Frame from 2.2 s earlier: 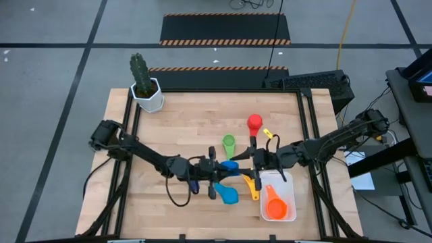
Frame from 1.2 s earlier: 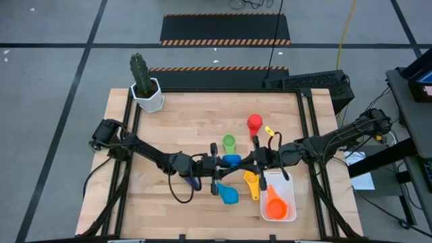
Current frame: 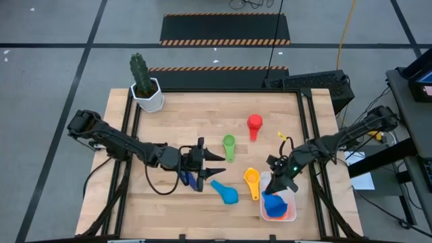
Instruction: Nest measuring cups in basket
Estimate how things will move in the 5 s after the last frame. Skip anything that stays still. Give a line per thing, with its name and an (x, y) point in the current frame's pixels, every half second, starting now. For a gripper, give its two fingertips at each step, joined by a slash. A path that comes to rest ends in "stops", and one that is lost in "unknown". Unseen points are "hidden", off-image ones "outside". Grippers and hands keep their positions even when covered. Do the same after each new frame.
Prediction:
robot's right gripper: (265, 194)/(265, 194) (267, 194)/(267, 194) (268, 194)/(268, 194) (266, 192)/(266, 192) (266, 191)/(266, 190) (267, 189)/(268, 187) (269, 183)/(270, 180) (259, 193)/(260, 190) (259, 200)/(259, 200) (265, 194)/(265, 194) (270, 187)/(270, 187)

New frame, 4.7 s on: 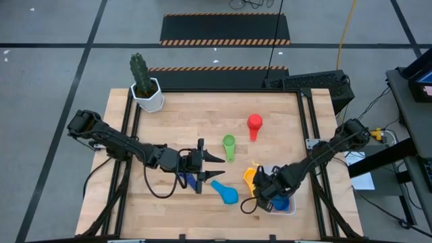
robot's left gripper: (225, 162)/(225, 172) (225, 162)/(225, 172) (225, 162)/(225, 172) (224, 165)/(224, 174) (222, 156)/(223, 165) (223, 145)/(224, 153) (222, 145)/(224, 154) (222, 142)/(224, 150) stops
robot's right gripper: (266, 191)/(266, 191) (275, 186)/(275, 186) (281, 186)/(281, 186) (271, 177)/(271, 177) (262, 158)/(262, 158) (261, 149)/(261, 149) (249, 140)/(251, 134) (252, 140)/(253, 133) (252, 142)/(252, 135) (253, 138)/(254, 132) (253, 136)/(253, 136)

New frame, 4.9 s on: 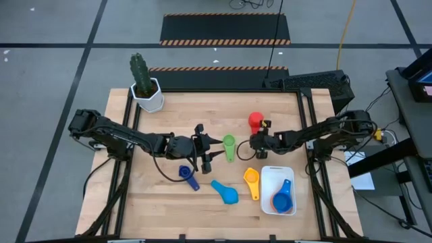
red measuring cup: (256, 124) (258, 132) (267, 144) (277, 166) (286, 186) (284, 192) (283, 197) stops
robot's left gripper: (223, 142)/(225, 151) (224, 143)/(226, 152) (224, 144)/(226, 153) (225, 145)/(227, 154) (225, 150)/(226, 160) stops
robot's right gripper: (253, 136)/(253, 135) (257, 140)/(257, 140) (267, 151)/(267, 151) (283, 170)/(283, 170) (285, 183)/(285, 183) (282, 201)/(282, 201) (282, 191)/(282, 191) (282, 188)/(282, 188) (282, 186)/(282, 185) (279, 181)/(280, 180) (285, 185)/(285, 185)

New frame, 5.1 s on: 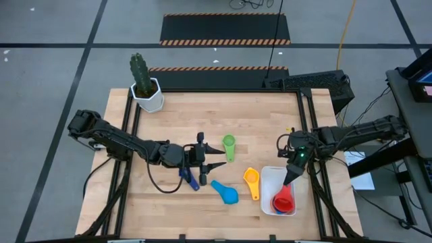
robot's right gripper: (285, 185)/(285, 185) (286, 186)/(286, 186) (285, 184)/(285, 184) (283, 183)/(283, 183) (283, 183)/(283, 183) (283, 183)/(283, 183) (284, 183)/(284, 183) (291, 179)/(291, 178) (296, 177)/(297, 174) (289, 182)/(291, 177) (286, 190)/(287, 185)

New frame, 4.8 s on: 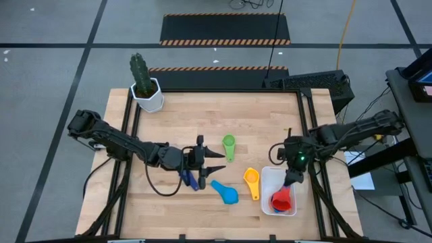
robot's left gripper: (225, 157)/(226, 166) (225, 157)/(226, 166) (225, 156)/(226, 166) (225, 156)/(226, 166) (225, 157)/(226, 166) (225, 156)/(226, 166) (225, 156)/(226, 166) (226, 156)/(226, 165) (226, 151)/(227, 161) (227, 146)/(228, 155) (224, 149)/(225, 158)
robot's right gripper: (285, 186)/(286, 181) (286, 192)/(287, 188) (287, 192)/(287, 192) (286, 191)/(286, 191) (286, 196)/(286, 196) (286, 195)/(286, 194) (287, 193)/(287, 191) (287, 188)/(288, 186) (289, 181)/(291, 178) (282, 174)/(283, 171) (258, 155)/(258, 151)

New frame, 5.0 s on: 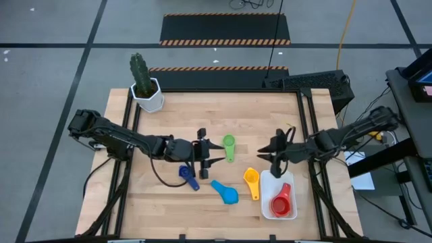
light blue measuring cup: (226, 193) (226, 193) (226, 193) (226, 193) (226, 193) (226, 193) (228, 193) (232, 189) (227, 169) (221, 173) (218, 182)
robot's left gripper: (224, 149)/(225, 158) (217, 166)/(216, 175) (208, 186)/(205, 196) (211, 185)/(207, 193) (213, 179)/(208, 182) (217, 181)/(211, 183) (215, 184)/(213, 184) (217, 182)/(216, 182) (209, 172)/(209, 173) (203, 179)/(203, 179) (200, 187)/(200, 187)
robot's right gripper: (258, 155)/(258, 151) (248, 166)/(249, 162) (247, 171)/(247, 167) (237, 181)/(237, 177) (237, 179)/(238, 175) (238, 179)/(238, 175) (237, 179)/(238, 175) (237, 179)/(238, 175) (228, 177)/(229, 173) (222, 181)/(223, 172) (233, 191)/(233, 183)

